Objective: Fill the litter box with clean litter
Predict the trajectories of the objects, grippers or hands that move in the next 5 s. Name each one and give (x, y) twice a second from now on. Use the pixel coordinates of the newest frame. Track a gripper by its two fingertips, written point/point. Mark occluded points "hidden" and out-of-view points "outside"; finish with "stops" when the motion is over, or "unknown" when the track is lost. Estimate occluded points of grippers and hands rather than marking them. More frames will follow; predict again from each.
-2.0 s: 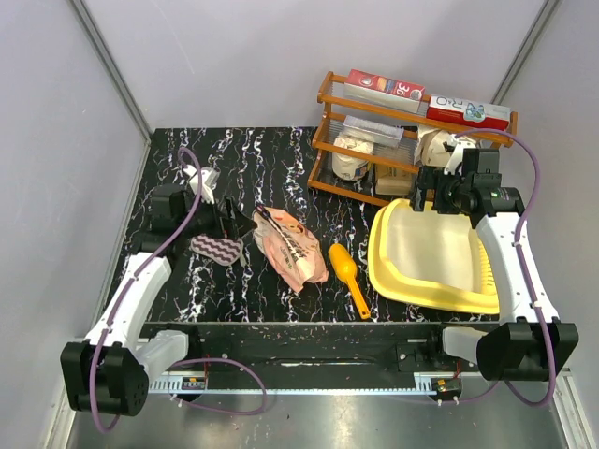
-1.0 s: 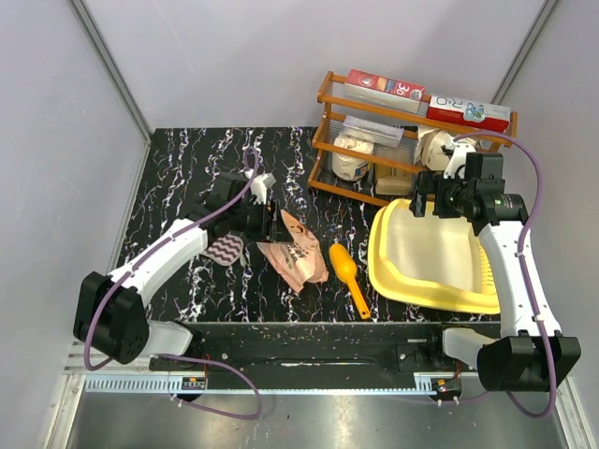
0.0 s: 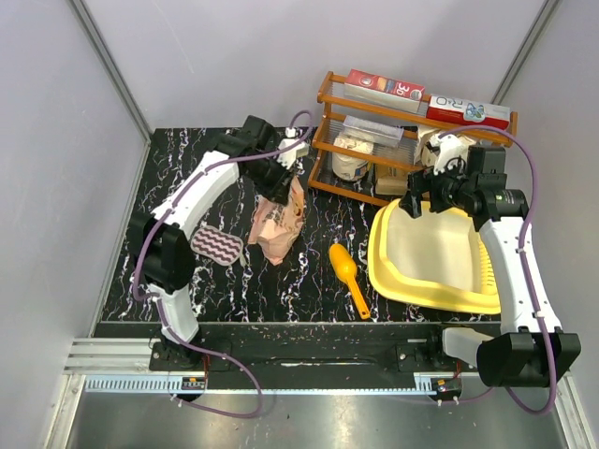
pink cat litter bag: (278, 221) (271, 219) (279, 223) (290, 228) (298, 231) stops
orange plastic scoop: (348, 279) (348, 279) (351, 283) (354, 289) stops
robot's left gripper: (283, 201)/(287, 204) (255, 210)/(266, 215) (269, 210)/(269, 210) (286, 220)/(286, 220) (285, 192)/(285, 208) (253, 180)/(272, 198) (242, 182)/(265, 194) (241, 186)/(264, 198) (240, 191)/(263, 202) stops
robot's right gripper: (401, 203)/(429, 192) (383, 196)/(405, 182) (363, 186)/(382, 170) (362, 184)/(381, 170) (362, 201)/(374, 182) (330, 217)/(332, 192) (320, 214)/(321, 197) (318, 214)/(319, 201) (317, 213)/(318, 203) (316, 208)/(316, 203) (318, 203)/(319, 197)

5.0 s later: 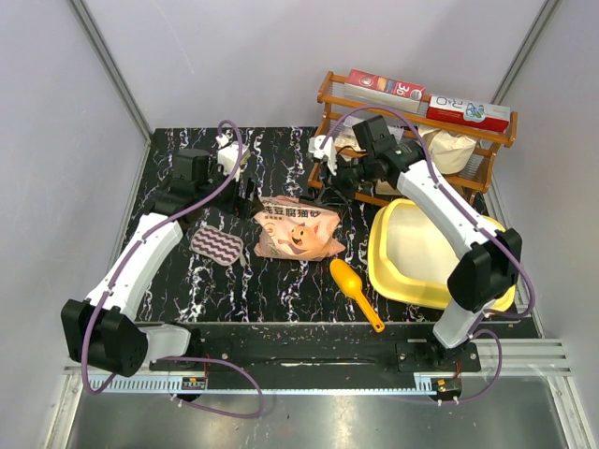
pink cat litter bag: (298, 229) (296, 228) (296, 228) (296, 228) (296, 228) (298, 223) (297, 220) (295, 216) (295, 217) (295, 220) (295, 222)
black bag clip: (319, 203) (312, 244) (287, 300) (277, 299) stops
robot's left gripper: (240, 194)/(262, 206) (225, 195)/(249, 201) (213, 225)/(235, 221) (209, 223)/(229, 218) (227, 210)/(243, 204) (274, 194)/(278, 191) (272, 191)/(272, 191) (259, 192)/(269, 195) (257, 173)/(264, 199) (266, 171)/(268, 200) (279, 196)/(279, 196)
robot's right gripper: (318, 202)/(319, 196) (312, 240)/(312, 235) (288, 295)/(288, 291) (261, 292)/(268, 278) (289, 194)/(305, 172) (316, 188)/(336, 163) (305, 192)/(322, 170) (299, 189)/(299, 189) (281, 184)/(281, 184) (285, 188)/(285, 188) (288, 192)/(290, 182)

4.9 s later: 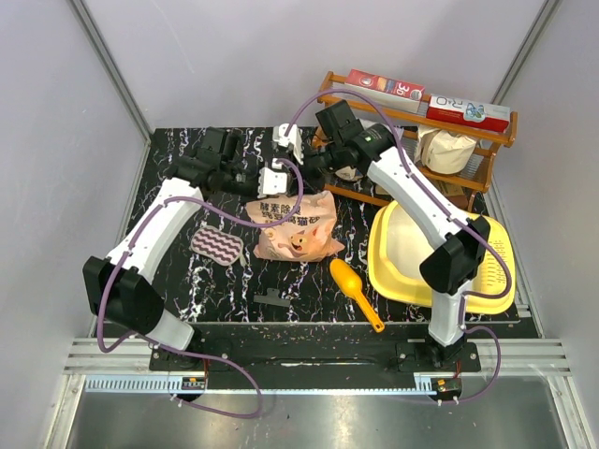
pink cat litter bag: (295, 223) (294, 220) (288, 212) (283, 212) (280, 212) (282, 213) (282, 210) stops
orange plastic scoop: (356, 293) (356, 293) (356, 293) (356, 293) (356, 293) (356, 293) (356, 293) (356, 293) (356, 293) (357, 294) (336, 294)
robot's left gripper: (279, 196)/(279, 196) (277, 187)/(277, 187) (272, 184)/(272, 184) (265, 190)/(265, 190) (266, 190)/(266, 190) (265, 180)/(271, 186) (302, 202)/(304, 232) (340, 254)/(327, 277) (360, 277)/(345, 295) (356, 280)/(342, 294) (338, 282)/(325, 296)
robot's right gripper: (288, 194)/(288, 190) (313, 163)/(333, 146) (311, 183)/(336, 173) (297, 197)/(323, 187) (318, 197)/(348, 188) (327, 183)/(357, 172) (340, 166)/(370, 149) (398, 150)/(434, 143) (394, 149)/(428, 139) (395, 162)/(429, 152) (393, 164)/(426, 154)

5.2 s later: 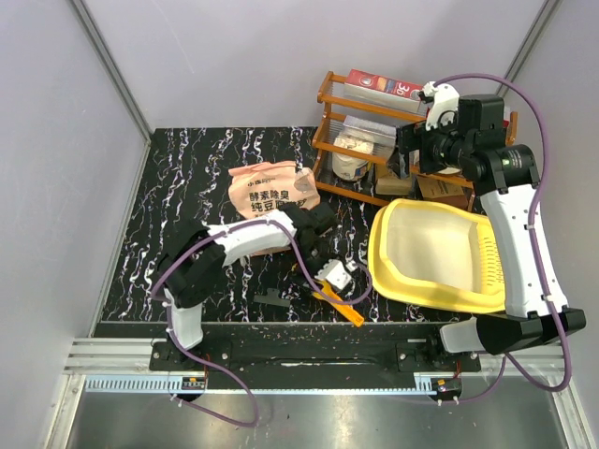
orange plastic scoop: (328, 294) (320, 238) (314, 175) (312, 146) (310, 140) (311, 144) (316, 144) (324, 131) (328, 126) (329, 128) (322, 141)
robot's left gripper: (326, 279)/(313, 294) (324, 218)/(316, 238) (302, 178)/(304, 189) (302, 152)/(304, 162) (304, 150)/(304, 159) (306, 153)/(305, 162) (299, 154)/(306, 168) (297, 142)/(313, 167) (311, 128)/(318, 137) (308, 124)/(308, 125) (306, 140)/(306, 140)
robot's right gripper: (389, 164)/(421, 154) (381, 125)/(412, 109) (352, 131)/(370, 119) (325, 142)/(341, 135) (313, 146)/(325, 137) (312, 136)/(322, 125) (312, 131)/(316, 129) (326, 111)/(332, 113) (327, 112)/(333, 114) (322, 113)/(341, 117) (337, 131)/(353, 116)

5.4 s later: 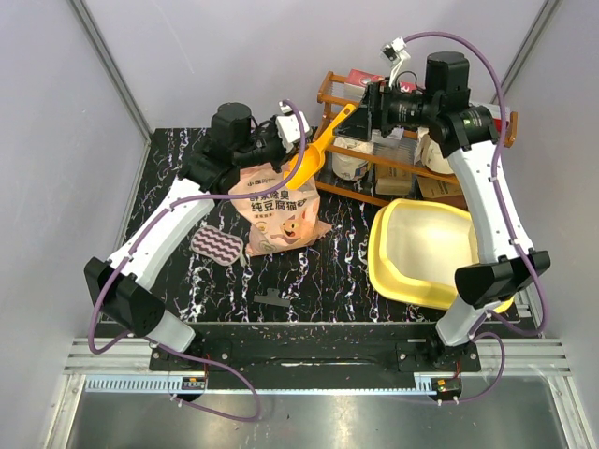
orange plastic scoop: (317, 150) (317, 149) (318, 147) (320, 147) (323, 146) (316, 152) (316, 163) (317, 181) (315, 186) (318, 185) (323, 181)
robot's left gripper: (309, 146)/(309, 146) (309, 146)/(309, 146) (312, 141)/(312, 141) (313, 142)/(313, 142) (287, 140)/(299, 164) (272, 157)/(280, 178) (274, 182)/(274, 182) (279, 191)/(279, 191) (282, 185)/(282, 185) stops
robot's right gripper: (334, 131)/(348, 123) (330, 126)/(342, 125) (324, 133)/(333, 133) (325, 131)/(329, 130) (332, 127)/(337, 124) (316, 136)/(320, 134) (311, 157)/(316, 155) (313, 173)/(320, 172) (306, 185)/(313, 184) (302, 177)/(307, 180) (326, 167)/(329, 172)

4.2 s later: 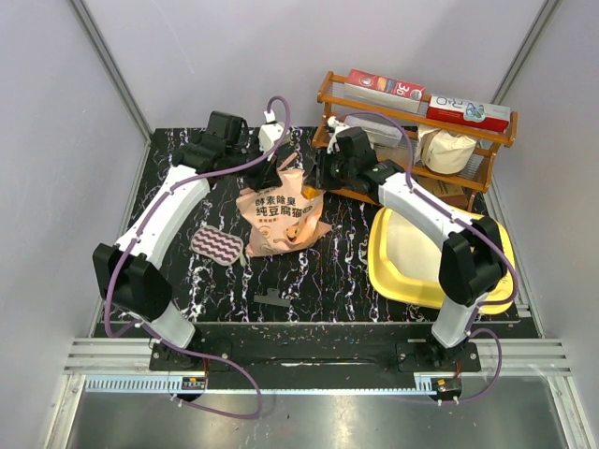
orange plastic scoop: (314, 187) (320, 184) (325, 180) (330, 178) (335, 178) (335, 176) (336, 175) (357, 175) (383, 175) (408, 196) (428, 207)
robot's right gripper: (305, 184)/(312, 184) (306, 172)/(310, 175) (332, 164)/(334, 170) (327, 167)/(330, 172) (344, 166)/(346, 172) (348, 163)/(348, 169) (351, 162)/(350, 168) (366, 160)/(365, 166) (405, 162)/(404, 168) (432, 185)/(432, 191) (446, 196)/(447, 203)

